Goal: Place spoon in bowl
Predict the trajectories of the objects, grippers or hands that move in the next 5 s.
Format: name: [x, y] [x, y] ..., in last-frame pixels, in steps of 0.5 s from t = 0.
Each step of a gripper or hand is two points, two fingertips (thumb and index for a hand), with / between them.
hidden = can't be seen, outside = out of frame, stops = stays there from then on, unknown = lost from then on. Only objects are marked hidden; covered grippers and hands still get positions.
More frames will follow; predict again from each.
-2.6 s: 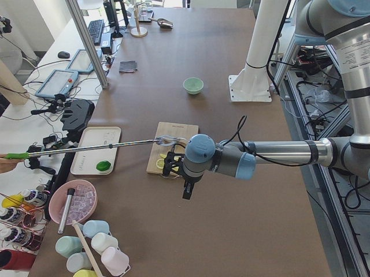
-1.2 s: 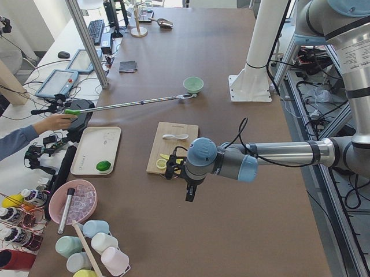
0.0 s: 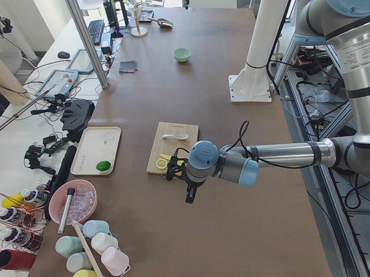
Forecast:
green bowl: [182, 55] [182, 55] [182, 55] [182, 55] [182, 55] [182, 55] [182, 56] [182, 60] [185, 66] [190, 74] [194, 80]
long reacher tool with green handle: [26, 107] [23, 112] [27, 121] [29, 125] stops
robot's left gripper: [189, 198]/[194, 177] [190, 195]/[195, 174] [190, 191]/[194, 170] [181, 176]/[184, 156] [173, 158]/[176, 141] [172, 151]/[174, 136] [171, 151]/[174, 136] [169, 146]/[171, 132] [169, 141]/[171, 129] [169, 141]/[171, 132] [171, 135]/[171, 133]
robot's right gripper: [186, 11]/[185, 7] [187, 11]/[185, 8] [190, 12]/[188, 9] [186, 20]/[185, 18] [182, 37]/[182, 35] [183, 49]/[183, 47] [182, 52]/[182, 51] [181, 54]/[181, 54] [187, 65]/[187, 65] [193, 72]/[193, 72] [193, 74]/[194, 72]

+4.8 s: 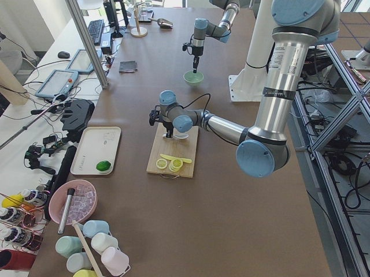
white spoon: [176, 137] [180, 120] [187, 94] [191, 77] [190, 78] stops
human hand on the left: outside outside outside outside outside [36, 29]/[39, 32] [66, 27]/[70, 28] [85, 26]/[90, 26] [63, 28]/[67, 30] [41, 30]/[44, 34] [37, 34]/[38, 39]
robot's left gripper: [170, 138]/[171, 136] [171, 122]/[171, 119] [181, 92]/[181, 90] [188, 76]/[188, 74] [180, 84]/[180, 73] [163, 115]/[167, 103] [162, 152]/[169, 138] [175, 173]/[181, 156] [178, 181]/[184, 163] [182, 188]/[185, 169] [182, 190]/[186, 170]
robot's right gripper: [194, 73]/[194, 73] [192, 70]/[193, 67] [186, 56]/[187, 52] [183, 47]/[184, 43] [183, 45]/[184, 40] [184, 35]/[183, 30] [186, 22]/[185, 18] [187, 16]/[186, 11] stops

